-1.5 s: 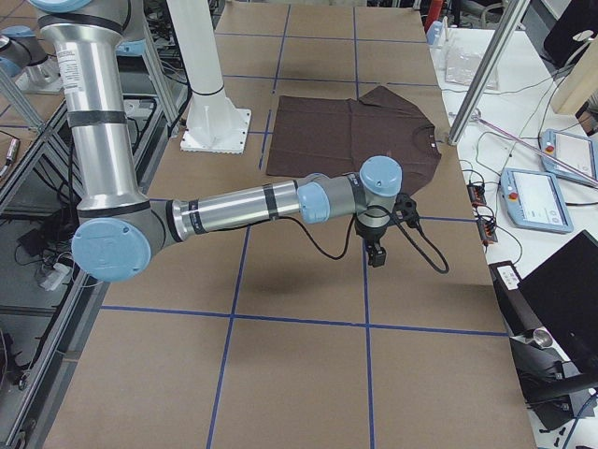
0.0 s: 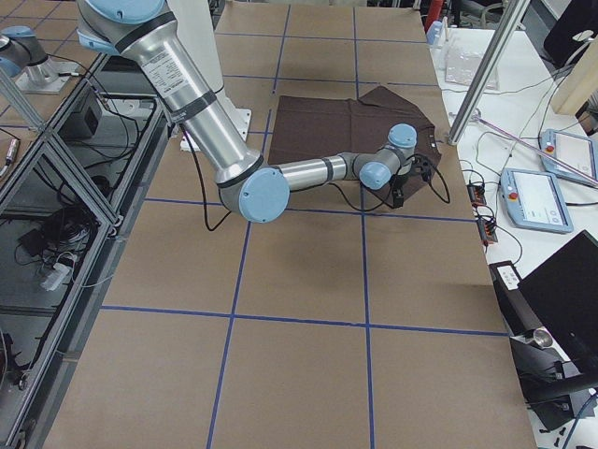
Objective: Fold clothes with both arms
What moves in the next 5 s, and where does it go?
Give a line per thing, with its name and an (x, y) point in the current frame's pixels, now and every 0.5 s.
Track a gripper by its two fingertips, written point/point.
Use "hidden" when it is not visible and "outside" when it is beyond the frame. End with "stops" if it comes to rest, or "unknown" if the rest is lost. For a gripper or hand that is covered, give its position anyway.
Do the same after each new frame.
robot's left gripper: outside outside outside outside outside outside outside outside/(369, 4) (381, 26)/(379, 34) (381, 60)/(382, 69) (378, 77)/(381, 86)
robot's right gripper: (392, 187)/(395, 207) (391, 193)/(394, 212) (391, 197)/(393, 212) (393, 201)/(393, 201) (397, 178)/(397, 178) (393, 148)/(393, 148) (388, 142)/(388, 143) (383, 135)/(387, 148) (371, 139)/(372, 156) (358, 149)/(359, 167) (356, 149)/(357, 167)

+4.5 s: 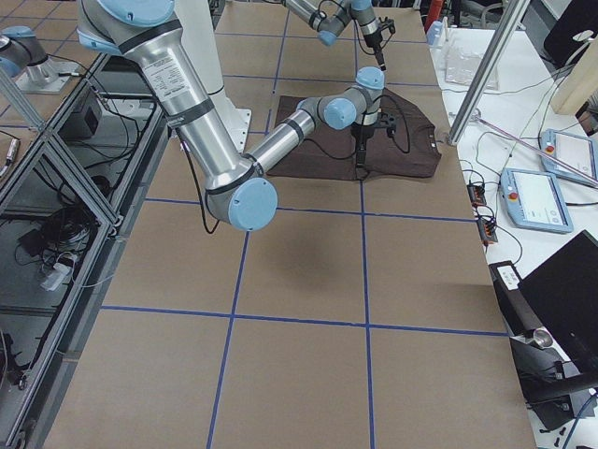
robot's left gripper: (381, 62)/(382, 70) (378, 77)/(380, 87) (379, 81)/(382, 91) (379, 82)/(381, 91) (379, 84)/(381, 91) (380, 86)/(381, 90) (383, 88)/(383, 88) (391, 92)/(391, 92) (389, 109)/(389, 109) (391, 113)/(391, 113) (391, 114)/(393, 116)

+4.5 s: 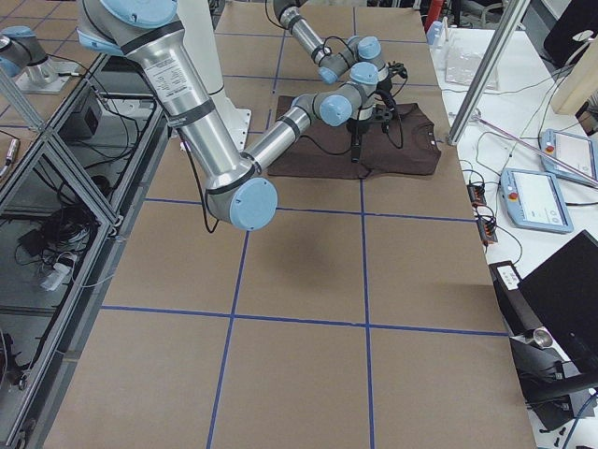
robot's left gripper: (391, 113)/(392, 114) (391, 113)/(393, 117) (376, 104)/(382, 112) (355, 84)/(358, 93) (344, 70)/(345, 78) (343, 69)/(344, 77) (343, 69)/(344, 77) (343, 69)/(344, 77) (343, 69)/(344, 77) (343, 69)/(344, 77) (316, 75)/(319, 82)
robot's right gripper: (354, 144)/(354, 162) (354, 144)/(354, 161) (344, 144)/(343, 162) (318, 154)/(315, 172) (290, 157)/(286, 174) (280, 161)/(276, 178) (278, 164)/(275, 179) (276, 168)/(274, 178) (274, 171)/(273, 176) (273, 170)/(273, 170) (275, 158)/(275, 158)

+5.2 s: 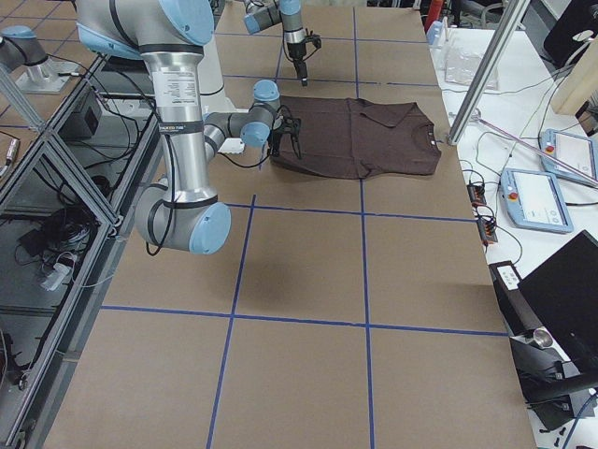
dark brown T-shirt: (353, 138) (354, 138) (354, 138) (354, 138) (354, 138) (354, 137) (353, 136) (353, 136) (351, 136) (342, 136) (334, 136)
robot's left gripper: (299, 80)/(303, 87) (285, 87)/(291, 96) (280, 92)/(285, 102) (280, 93)/(286, 103) (280, 95)/(284, 103) (279, 96)/(283, 103) (279, 97)/(282, 103) (279, 99)/(281, 102) (279, 98)/(279, 98) (272, 87)/(272, 88) (252, 82)/(252, 82)
robot's right gripper: (277, 155)/(277, 156) (280, 153)/(280, 153) (281, 152)/(281, 153) (281, 152)/(281, 153) (281, 151)/(281, 151) (281, 150)/(281, 151) (282, 150)/(281, 151) (282, 150)/(281, 151) (281, 151)/(281, 151) (271, 150)/(271, 151) (242, 147)/(242, 147)

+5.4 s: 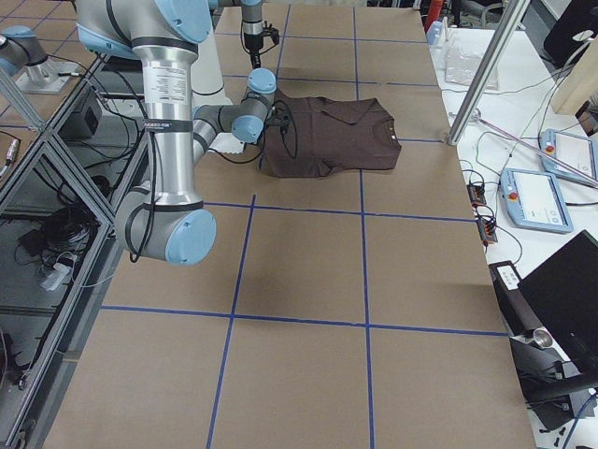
dark brown T-shirt: (328, 136) (337, 135) (345, 133) (353, 132) stops
robot's left gripper: (256, 78)/(256, 78) (291, 70)/(291, 70) (328, 70)/(328, 70) (353, 77)/(354, 78) (365, 81)/(365, 81) (368, 82)/(369, 82) (370, 85)/(371, 85) (370, 84)/(375, 91) (369, 79)/(376, 89) (369, 76)/(375, 85) (367, 74)/(373, 82)
robot's right gripper: (256, 143)/(256, 143) (304, 135)/(304, 136) (339, 136)/(339, 137) (367, 142)/(367, 143) (384, 144)/(384, 145) (392, 147)/(391, 147) (389, 149)/(389, 150) (384, 148)/(382, 153) (360, 143)/(355, 161) (338, 155)/(334, 173) (326, 162)/(322, 179)

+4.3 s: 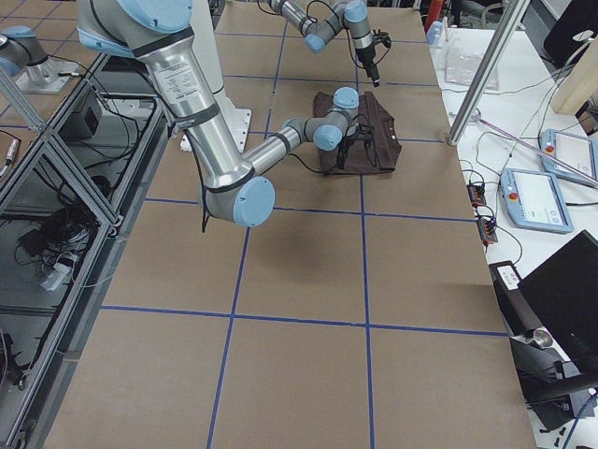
dark brown T-shirt: (356, 134) (356, 134) (356, 134) (356, 134) (348, 137) (330, 146) (311, 154) (288, 159) stops
robot's left gripper: (369, 77)/(375, 87) (368, 74)/(374, 83) (367, 73)/(373, 82) (367, 73)/(373, 81) (367, 73)/(373, 81) (367, 72)/(373, 81) (367, 71)/(372, 79) (360, 70)/(365, 78) (325, 88)/(332, 96) (291, 106)/(299, 114) (288, 110)/(293, 117)
robot's right gripper: (345, 151)/(341, 168) (332, 159)/(327, 177) (322, 164)/(317, 181) (320, 169)/(318, 177) (320, 172)/(320, 172) (303, 173)/(303, 173) (251, 176)/(251, 176) (217, 167)/(217, 168) (255, 150)/(249, 161) (294, 136)/(284, 156) (301, 134)/(291, 153)

